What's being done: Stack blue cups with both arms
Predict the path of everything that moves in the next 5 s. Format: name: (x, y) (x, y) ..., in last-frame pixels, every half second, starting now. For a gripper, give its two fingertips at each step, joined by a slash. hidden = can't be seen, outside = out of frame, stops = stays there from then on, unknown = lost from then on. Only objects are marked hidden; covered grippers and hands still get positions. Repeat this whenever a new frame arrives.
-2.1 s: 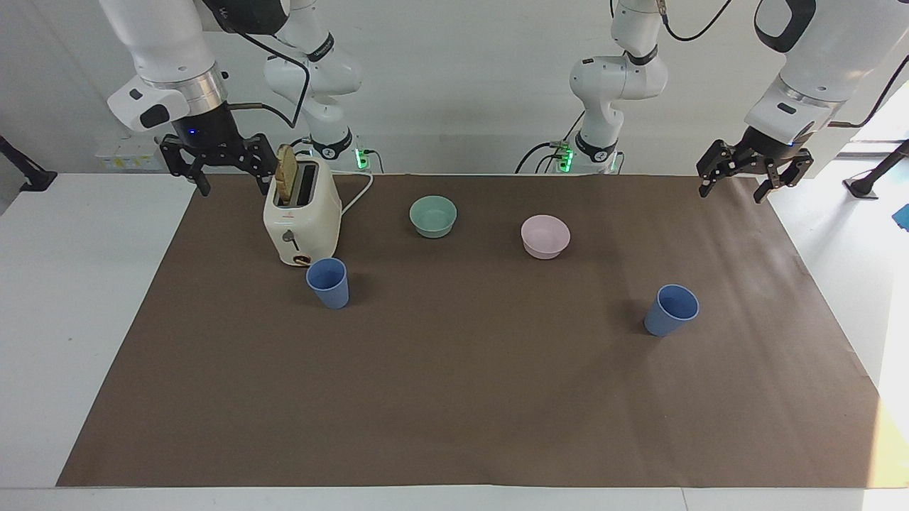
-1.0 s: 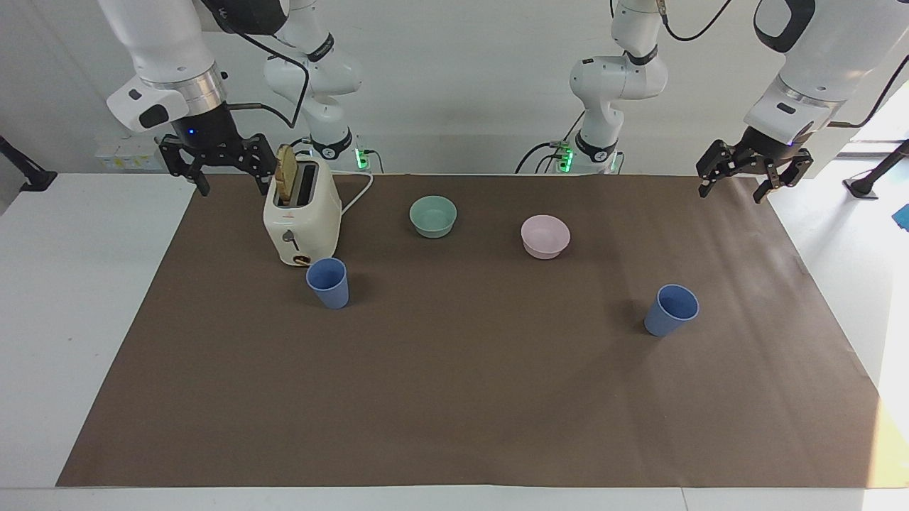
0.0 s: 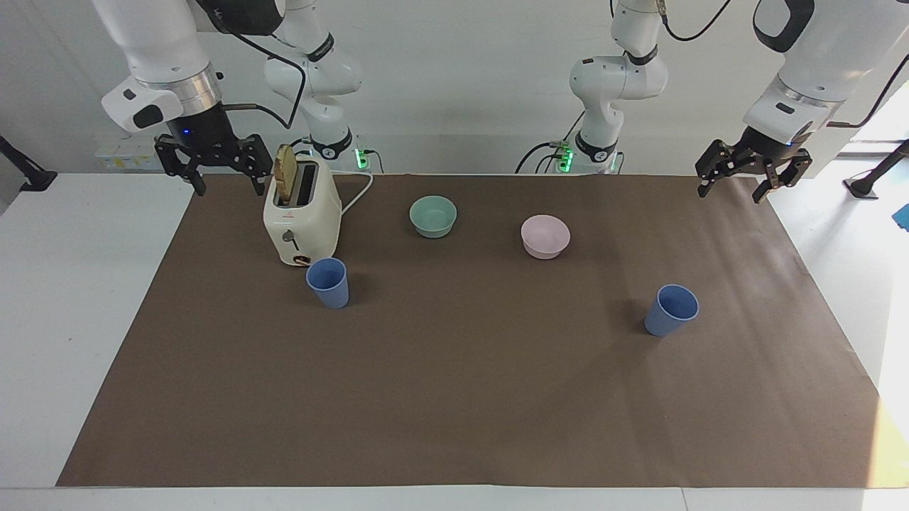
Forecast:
robot's left gripper: (705, 193)/(756, 198) (705, 193)/(756, 198) (705, 193)/(756, 198) (705, 193)/(756, 198) (705, 193)/(756, 198) (705, 193)/(756, 198) (710, 199)/(763, 203) (713, 212)/(767, 218) (716, 226)/(767, 233) (704, 258)/(752, 264) (682, 285)/(726, 291)

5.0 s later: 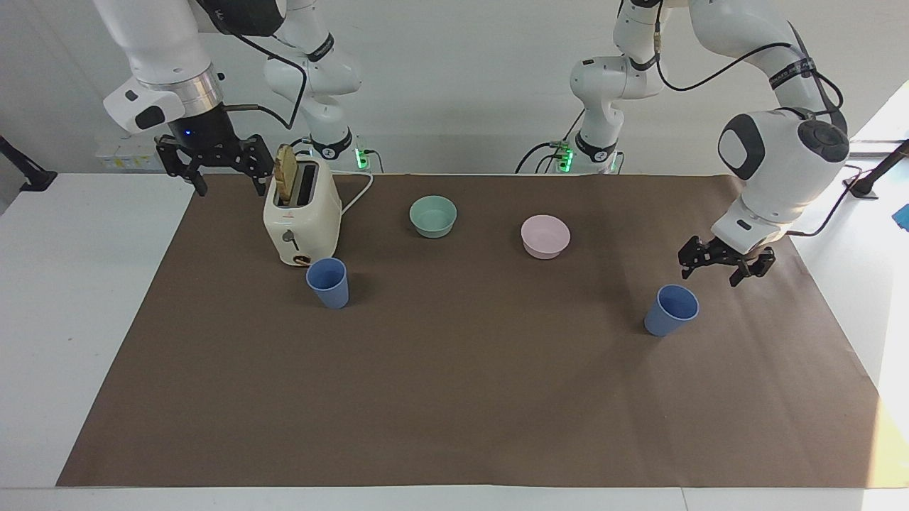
blue cup: (672, 309) (672, 309) (670, 309) (665, 308) (641, 306) (570, 293) (501, 279) (482, 275) stops
robot's left gripper: (683, 283)/(727, 289) (679, 302)/(723, 308) (677, 308)/(699, 311) (683, 311)/(685, 311) (668, 308)/(670, 308) (582, 294)/(583, 294) (511, 278)/(512, 278) (498, 276)/(499, 276) (487, 275)/(517, 277) (557, 255)/(600, 259) (659, 226)/(707, 231)
robot's right gripper: (205, 192)/(260, 192) (205, 192)/(260, 192) (205, 192)/(260, 192) (205, 192)/(260, 192) (205, 192)/(260, 192) (205, 192)/(260, 192) (206, 192)/(260, 192) (207, 192)/(261, 192) (215, 205)/(268, 204) (251, 241)/(298, 239) (278, 275)/(321, 271)

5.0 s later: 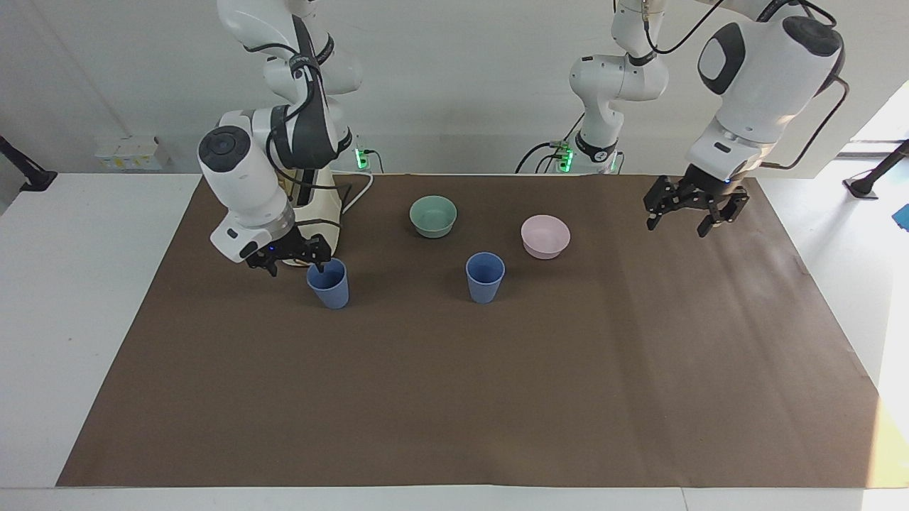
blue cup: (328, 282) (328, 282) (329, 283) (341, 281) (373, 271) (428, 257) (484, 241) (488, 244) (484, 249) (485, 255) (486, 268)
robot's left gripper: (652, 228)/(699, 233) (708, 200)/(759, 204) (709, 193)/(761, 197) stops
robot's right gripper: (276, 273)/(319, 269) (286, 283)/(327, 279) (303, 286)/(320, 283) (312, 285)/(314, 284) (328, 271)/(331, 271) (411, 254)/(413, 254) (471, 229)/(473, 229) (466, 238)/(468, 238) (463, 242)/(465, 242) (463, 246)/(468, 247) (447, 241)/(481, 247)

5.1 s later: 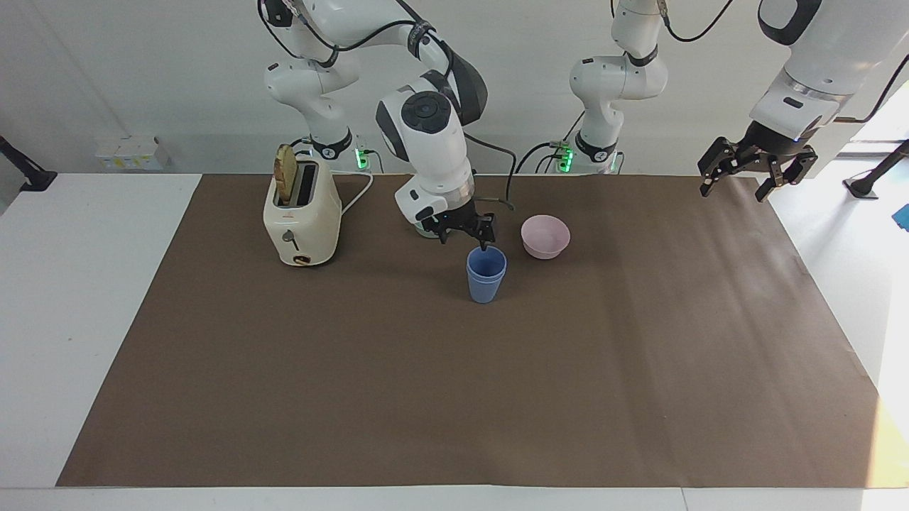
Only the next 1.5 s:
robot's right gripper: (442, 240)/(481, 247) (373, 218)/(416, 228) (261, 177)/(311, 184) (207, 180)/(260, 180)

